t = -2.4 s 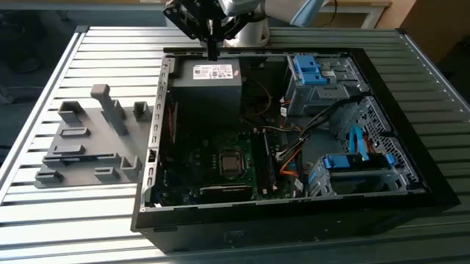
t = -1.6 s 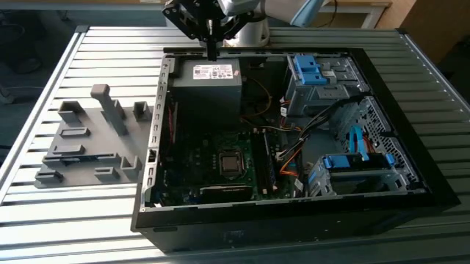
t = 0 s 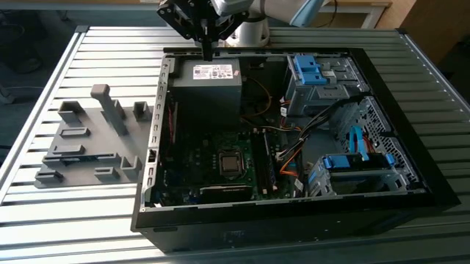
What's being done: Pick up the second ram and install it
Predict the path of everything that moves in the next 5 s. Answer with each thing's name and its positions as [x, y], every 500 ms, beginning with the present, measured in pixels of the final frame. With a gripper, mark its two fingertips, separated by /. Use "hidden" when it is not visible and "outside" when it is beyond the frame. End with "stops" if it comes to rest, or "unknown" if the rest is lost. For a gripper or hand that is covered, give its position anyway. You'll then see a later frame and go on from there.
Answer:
gripper: [209, 60]/[208, 60] [207, 60]/[206, 60] [204, 60]/[204, 60] [202, 60]/[202, 60] [200, 60]/[200, 60] [198, 60]/[197, 60] [196, 60]/[195, 60] [194, 60]/[193, 60] [192, 61]/[192, 61] [190, 61]/[190, 61] [188, 61]/[188, 61]

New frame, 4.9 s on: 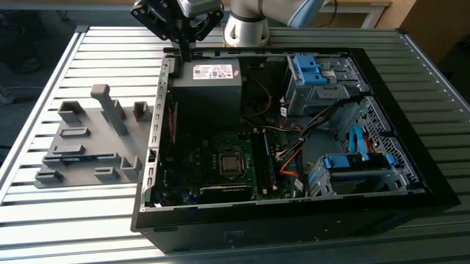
gripper: [188, 61]/[188, 61] [187, 61]/[186, 61] [185, 61]/[185, 61] [182, 61]/[182, 61] [180, 61]/[180, 61] [177, 61]/[177, 61] [175, 61]/[175, 61] [173, 62]/[173, 62] [171, 62]/[171, 62] [169, 62]/[169, 62] [167, 62]/[166, 62]

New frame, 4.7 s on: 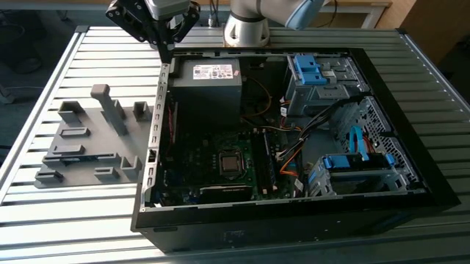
gripper: [168, 62]/[168, 62] [166, 62]/[165, 62] [163, 63]/[163, 63] [161, 63]/[160, 63] [158, 63]/[157, 63] [155, 63]/[155, 63] [152, 64]/[152, 64] [150, 64]/[150, 64] [148, 64]/[147, 64] [145, 65]/[145, 65] [143, 65]/[143, 65]

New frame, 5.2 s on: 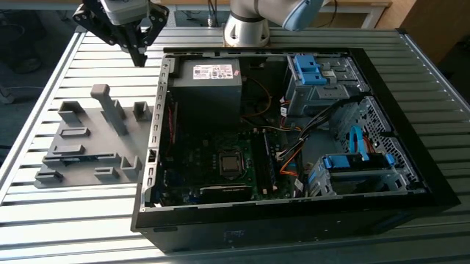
gripper: [142, 65]/[142, 65] [140, 65]/[139, 65] [137, 65]/[137, 65] [134, 66]/[134, 66] [132, 66]/[131, 66] [128, 66]/[128, 66] [125, 66]/[125, 66] [122, 67]/[122, 67] [119, 67]/[118, 67] stops

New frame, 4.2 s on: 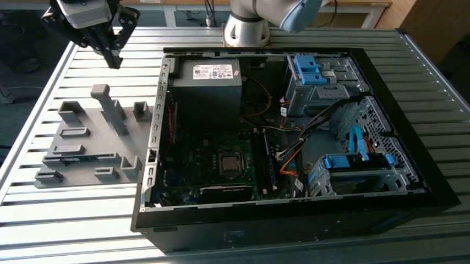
gripper: [118, 67]/[117, 67] [116, 67]/[116, 67] [116, 67]/[115, 67] [114, 67]/[114, 67] [113, 67]/[112, 67] [111, 67]/[111, 67] [109, 67]/[109, 67] [108, 67]/[107, 67] [106, 67]/[106, 67] [105, 67]/[104, 67] [101, 67]/[101, 67]

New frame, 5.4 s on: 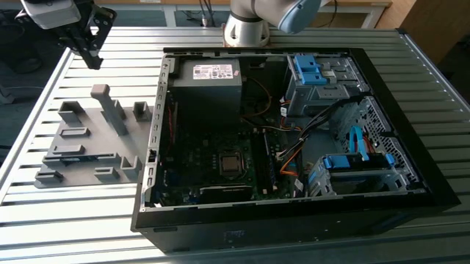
gripper: [98, 67]/[98, 67] [96, 67]/[95, 67] [93, 67]/[93, 67] [92, 67]/[92, 67] [91, 67]/[90, 67] [89, 68]/[89, 68] [88, 68]/[88, 68] [87, 68]/[86, 68] [84, 68]/[84, 68] [82, 68]/[81, 68] [79, 68]/[79, 68]

